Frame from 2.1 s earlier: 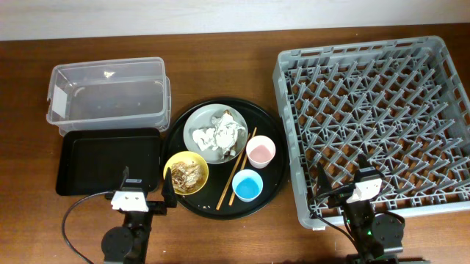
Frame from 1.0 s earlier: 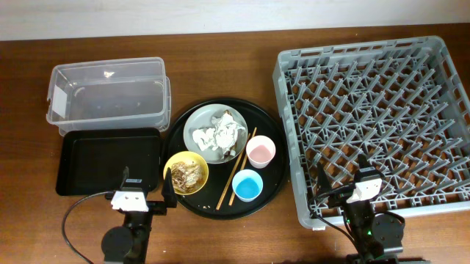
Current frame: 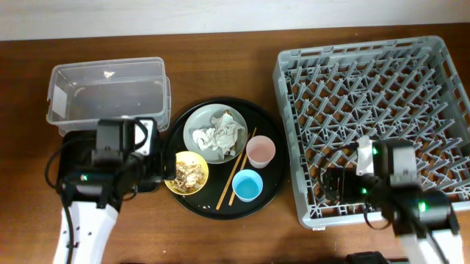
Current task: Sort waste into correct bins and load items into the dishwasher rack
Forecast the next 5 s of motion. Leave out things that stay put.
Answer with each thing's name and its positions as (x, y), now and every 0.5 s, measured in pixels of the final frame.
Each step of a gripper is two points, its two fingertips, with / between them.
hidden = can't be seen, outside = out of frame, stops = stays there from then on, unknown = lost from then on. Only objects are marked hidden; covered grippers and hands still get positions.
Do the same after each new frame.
small crumpled white napkin: (204, 139) (204, 139) (203, 137) (190, 128) (149, 112) (148, 112) (147, 113) (144, 115) stops
large crumpled white napkin: (227, 133) (227, 133) (227, 133) (227, 133) (227, 133) (213, 123) (152, 87) (133, 99) stops
gold-brown wrapper: (228, 133) (228, 133) (228, 133) (228, 133) (228, 133) (215, 125) (157, 94) (145, 95) stops
robot's left gripper: (137, 158)/(175, 159) (171, 118)/(205, 123) (200, 138)/(211, 140) (179, 104)/(179, 104) (150, 99)/(170, 98) (233, 140)/(234, 140) (131, 88)/(144, 86) (157, 118)/(183, 119) (199, 171)/(220, 172) (203, 171)/(219, 172) (208, 171)/(213, 171)

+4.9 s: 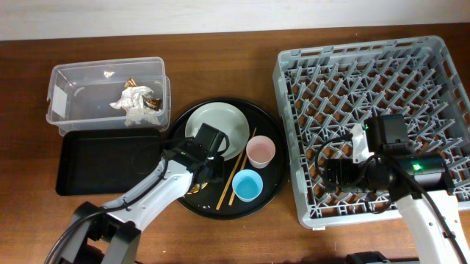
yellow bowl: (188, 172) (172, 169) (150, 163) (133, 157) (121, 151) (111, 145) (141, 138) (209, 123) (225, 122) stops
food scraps: (188, 175) (170, 172) (145, 169) (129, 169) (119, 172) (114, 172) stops
blue cup: (248, 186) (246, 186) (245, 186) (245, 186) (245, 186) (245, 186) (245, 186) (245, 186) (245, 186) (241, 182) (223, 161)
robot's left gripper: (207, 171)/(215, 171) (204, 172)/(204, 172) (155, 148)/(155, 148) (124, 143)/(124, 143) (108, 138)/(108, 138) (107, 137)/(107, 137) (141, 133)/(141, 133) (227, 127)/(227, 127) (217, 133)/(235, 140) (220, 179)/(235, 185) (215, 180)/(215, 180)

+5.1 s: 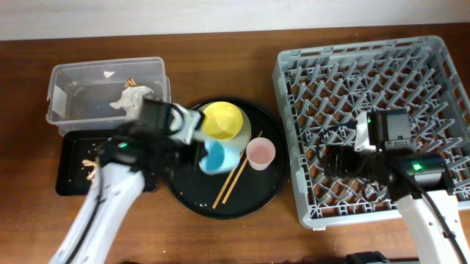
blue cup: (219, 157) (259, 132) (271, 129) (272, 127) (311, 134) (360, 145) (368, 153) (360, 156) (355, 158) stops
pink cup: (261, 153) (261, 153) (261, 153) (261, 153) (261, 153) (261, 153) (261, 153) (261, 153) (258, 154) (252, 140) (248, 123)
robot's left gripper: (208, 160)/(208, 160) (246, 118)/(246, 118) (262, 129)/(262, 129) (263, 125)/(263, 125) (231, 132)/(237, 129) (146, 146)/(160, 142) (145, 146)/(159, 142) (161, 140)/(181, 138) (242, 146)/(258, 151) (232, 128)/(232, 128) (244, 124)/(244, 124)
robot's right gripper: (325, 161)/(363, 163) (274, 145)/(286, 127) (275, 142)/(273, 125) (275, 141)/(273, 125) (275, 139)/(280, 133) (380, 139)/(400, 145) (353, 148)/(371, 154) (349, 149)/(381, 159) (354, 142)/(389, 152) (350, 141)/(388, 152) (258, 146)/(266, 125)

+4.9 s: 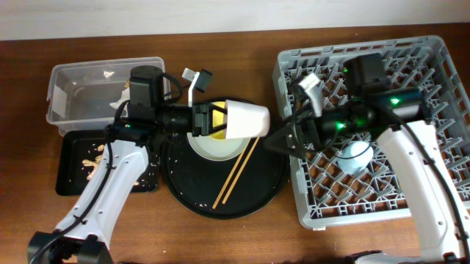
yellow bowl: (222, 121) (222, 121) (222, 121) (222, 121) (222, 121) (222, 121) (222, 121) (222, 121) (222, 121) (221, 127) (288, 66)
pink cup: (247, 120) (253, 132) (252, 131) (314, 123) (376, 115) (383, 125) (377, 132) hidden (374, 135) stops
robot's left gripper: (240, 118)/(240, 118) (250, 131)/(250, 131) (250, 131)/(250, 131) (211, 144)/(223, 143) (169, 143)/(185, 142) (169, 144)/(185, 143) (169, 144)/(185, 143) (135, 161)/(157, 155) (116, 166)/(144, 156) stops
robot's right gripper: (268, 143)/(281, 127) (248, 152)/(253, 129) (254, 145)/(258, 130) (293, 145)/(306, 137) (374, 117)/(396, 122) (374, 125)/(394, 131) (364, 121)/(399, 131) (302, 94)/(337, 92) (236, 121)/(258, 116) (239, 128)/(241, 127) (294, 77)/(294, 77)

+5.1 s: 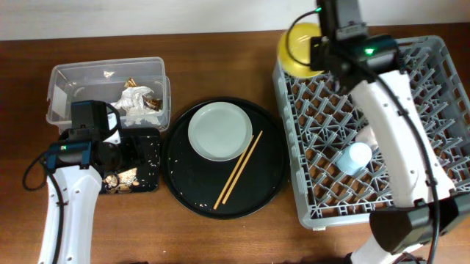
yellow bowl: (305, 50) hidden (377, 59) (344, 73) (336, 92) (336, 92) (336, 92) (336, 92) (336, 92) hidden (336, 92)
wooden chopstick: (242, 167) (242, 167) (242, 167) (242, 167) (242, 167) (242, 167) (252, 171) (258, 173) (285, 156) (322, 133) hidden
pale grey plate: (220, 131) (220, 131) (220, 131) (220, 131) (220, 131) (220, 131) (221, 131) (216, 137) (209, 146) stops
round black tray: (225, 158) (225, 158) (225, 158) (225, 158) (225, 158) (225, 158) (225, 158) (224, 163) (222, 170) stops
robot's right gripper: (329, 51)/(329, 51) (381, 69)/(381, 69) (383, 59)/(383, 59) (344, 80)/(349, 78) (305, 96)/(342, 97) (237, 174)/(264, 172) (238, 171)/(263, 174) (260, 178)/(263, 179) (273, 135)/(273, 135) (311, 148)/(315, 147) (261, 146)/(283, 141)

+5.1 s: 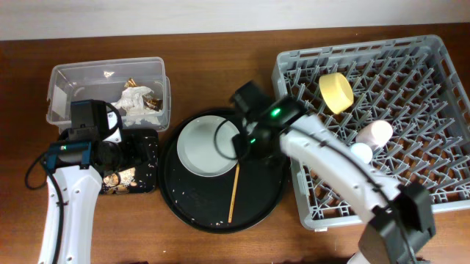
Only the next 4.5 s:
wooden chopstick: (236, 181) (242, 183) (258, 177) (306, 142) (307, 154) hidden (308, 156) stops
pale grey plate: (209, 146) (210, 146) (206, 152) (206, 152) (206, 152) (206, 156) (249, 122) (295, 102) (309, 107) (309, 114)
robot's left gripper: (117, 163)/(146, 152) (117, 163)/(146, 152) (117, 163)/(146, 152) (117, 163)/(146, 152) (117, 163)/(146, 152) (117, 163)/(147, 152) (117, 163)/(147, 152) (117, 163)/(147, 152) (117, 163)/(147, 152) (141, 155)/(177, 151)
robot's right gripper: (239, 158)/(262, 152) (239, 185)/(253, 184) (260, 176)/(260, 176) (309, 140)/(310, 140) (271, 120)/(293, 115) (228, 158)/(246, 154) (263, 144)/(263, 144) (353, 93)/(353, 93) (309, 110)/(342, 110) (330, 120)/(365, 121)

